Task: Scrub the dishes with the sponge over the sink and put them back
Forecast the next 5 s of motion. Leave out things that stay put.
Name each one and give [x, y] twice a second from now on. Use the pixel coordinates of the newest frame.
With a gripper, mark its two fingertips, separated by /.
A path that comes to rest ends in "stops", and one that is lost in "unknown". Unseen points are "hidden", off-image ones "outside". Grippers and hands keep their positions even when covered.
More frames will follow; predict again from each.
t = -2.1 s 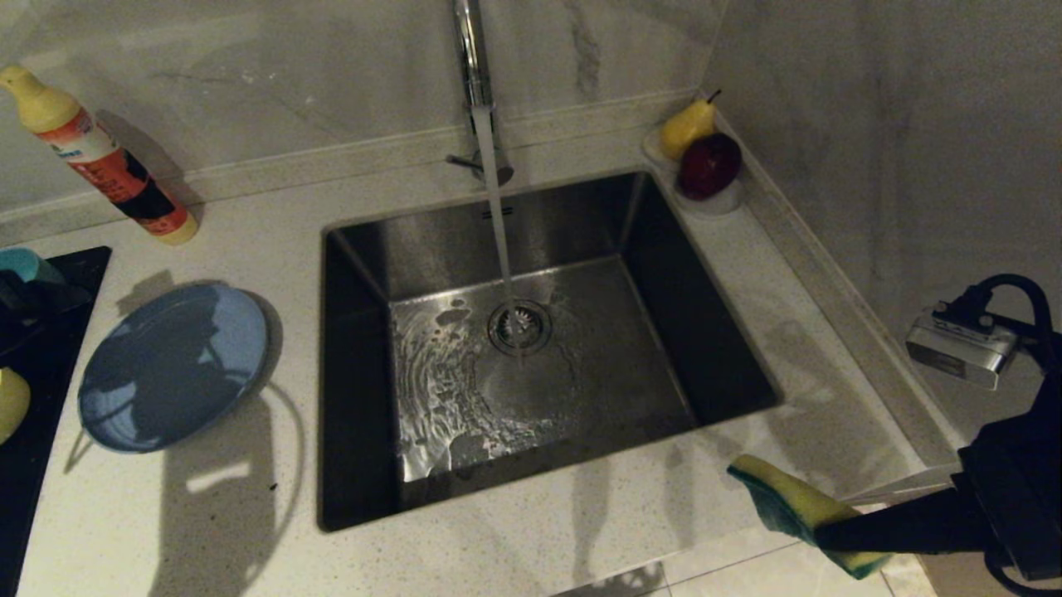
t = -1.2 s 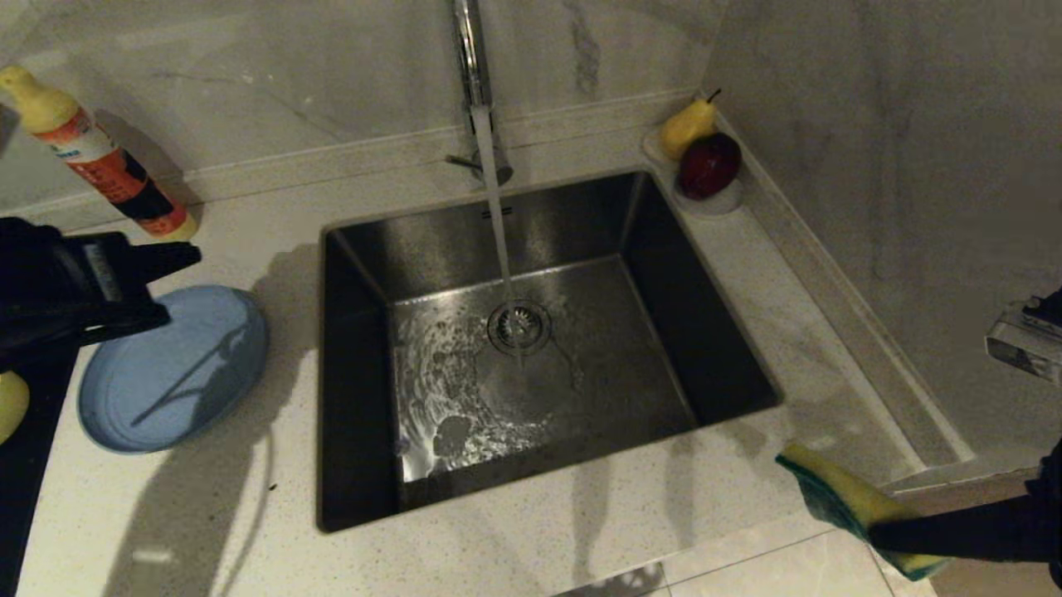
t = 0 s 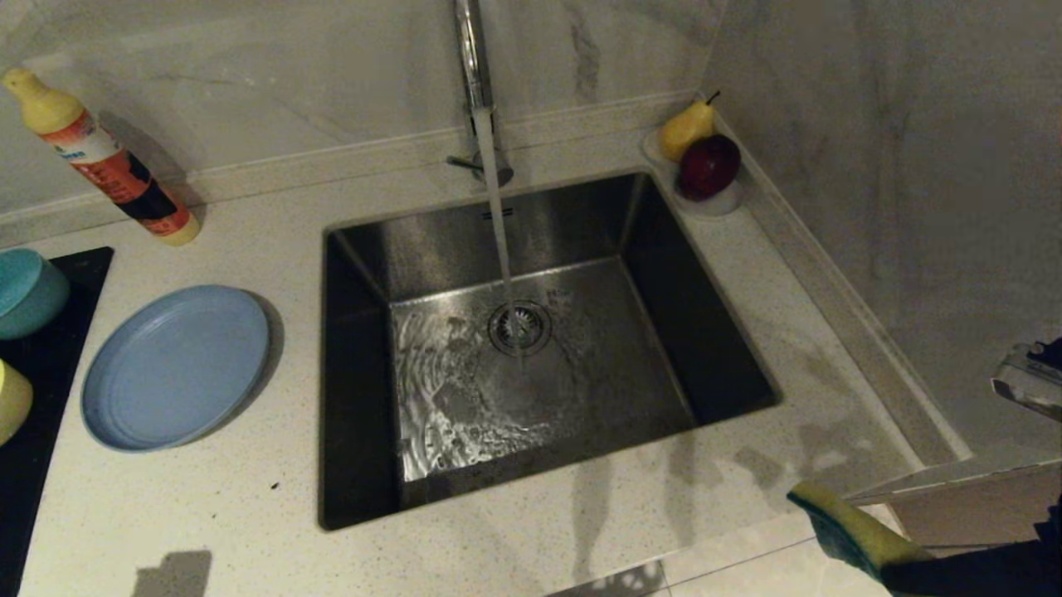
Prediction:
yellow and green sponge: [861, 539] [861, 529] [879, 510] [868, 503] [849, 480] [845, 463] [830, 415] [809, 378] [799, 356] [790, 350] [785, 347]
robot's right gripper: [888, 594]/[889, 593] [884, 573]/[885, 573] [897, 545]/[898, 545] [883, 540]/[884, 539] [860, 520]/[861, 518] [858, 497]/[859, 495] [835, 448]/[836, 446] [815, 410]/[817, 409] [806, 385]/[807, 383] [799, 379]/[800, 378] [795, 379]/[799, 376]

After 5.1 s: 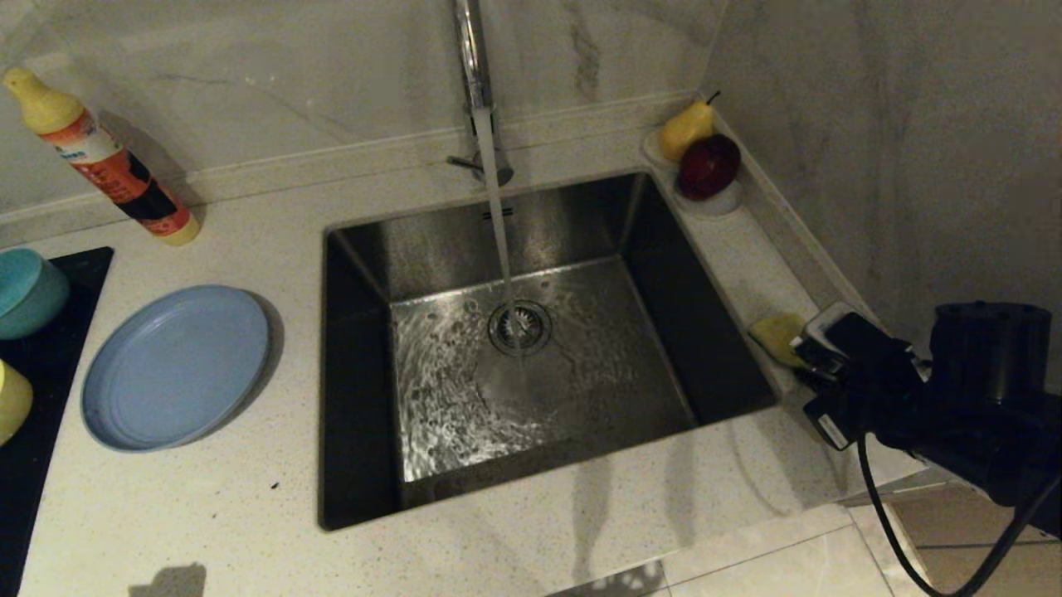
robot's right gripper: [792, 379]/[802, 371] [783, 387]/[830, 351] [780, 382]/[844, 335] [784, 373]/[857, 323] [784, 387]/[857, 334] [782, 390]/[855, 339] [783, 400]/[856, 347] [783, 391]/[858, 343] [787, 380]/[863, 334] [778, 393]/[852, 358] [782, 384]/[857, 356]

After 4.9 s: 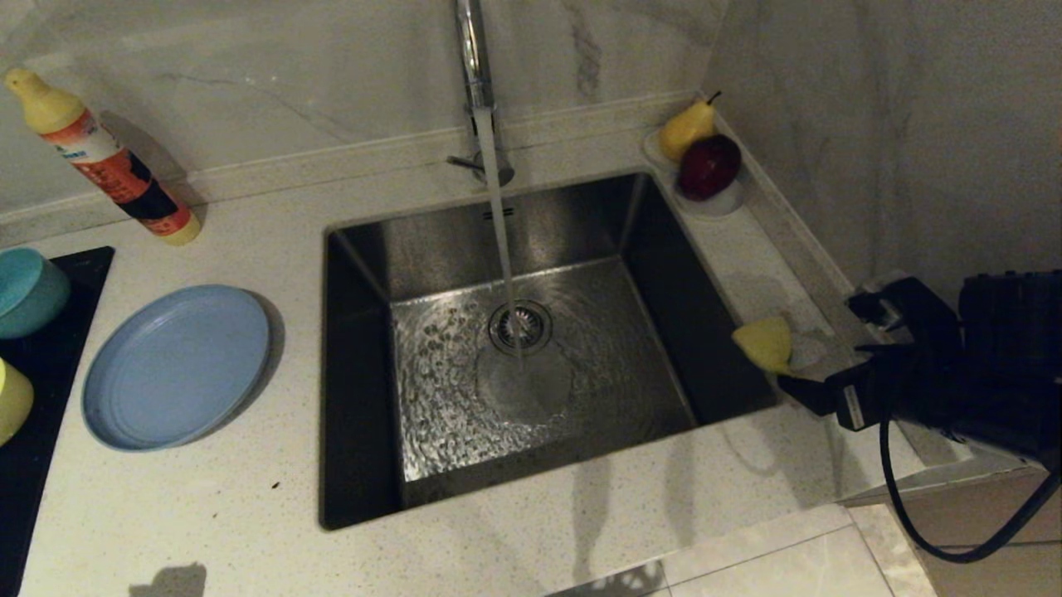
yellow and green sponge: [768, 350] [767, 353] [730, 378] [671, 420] [659, 428] stops
robot's right gripper: [780, 387]/[856, 358] [787, 378]/[863, 349] [776, 386]/[851, 352] [779, 389]/[816, 367] [810, 434]/[812, 433] [995, 524]/[997, 522] outside outside stops

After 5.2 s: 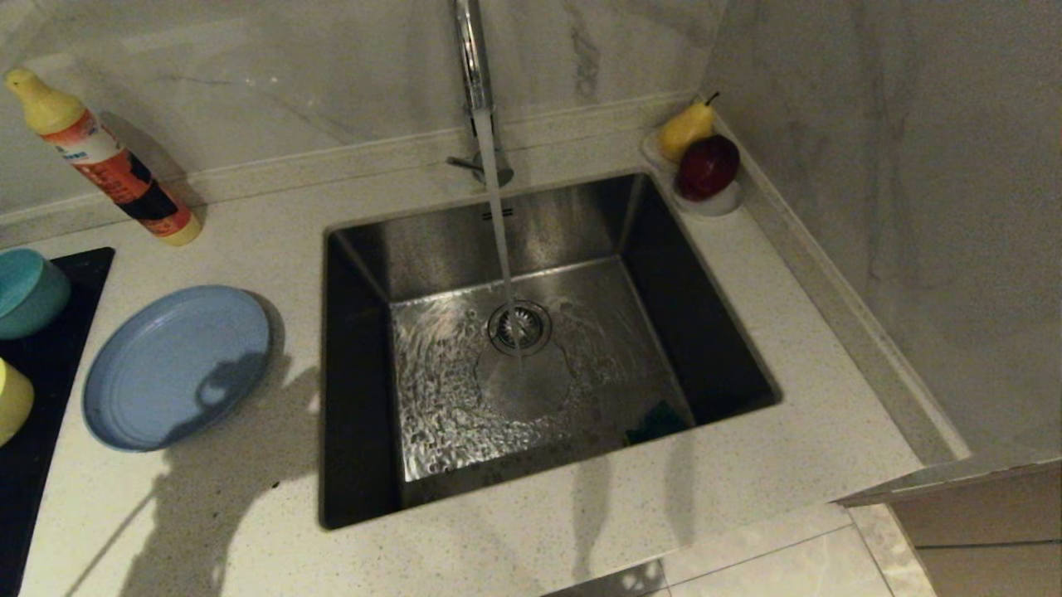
robot's left gripper: outside [298, 248]/[299, 247] [402, 286]/[403, 285] [423, 254]/[424, 254] [435, 232]/[436, 232] [437, 214]/[437, 213] [442, 210]/[442, 210] [443, 197]/[443, 197] [446, 180]/[447, 180] [452, 178]/[452, 178] [452, 166]/[453, 166]

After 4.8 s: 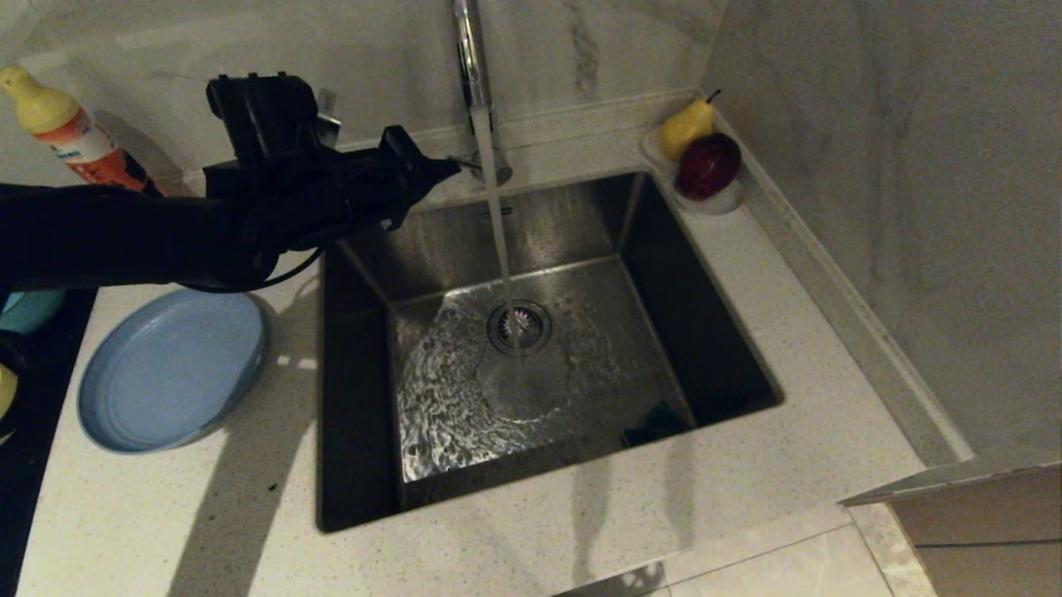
chrome faucet handle: [466, 164] [463, 160] [461, 153] [460, 149] stops
robot's left gripper: [452, 169]/[452, 168] [457, 163]/[457, 163] [461, 160]/[461, 160] [450, 153]/[451, 152] [450, 162]/[450, 161] [448, 155]/[449, 154] [450, 141]/[450, 141] [450, 141]/[451, 140] [436, 98]/[436, 97] [376, 195]/[377, 194] [187, 222]/[188, 222]

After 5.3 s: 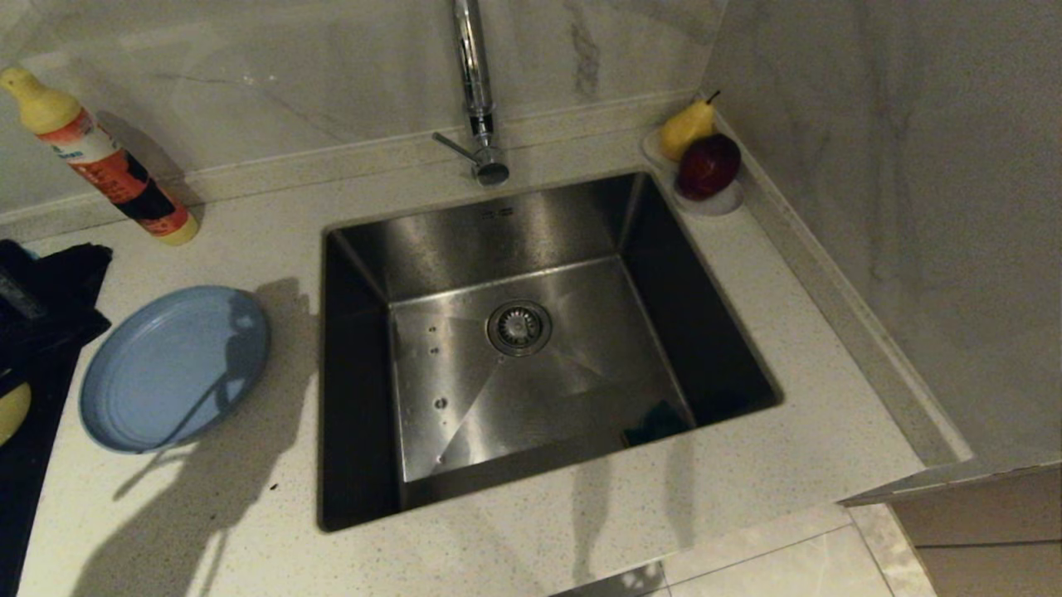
robot's left gripper: [95, 255]/[97, 254] outside outside outside outside outside outside outside outside/[36, 348] outside/[43, 353] outside/[54, 342]

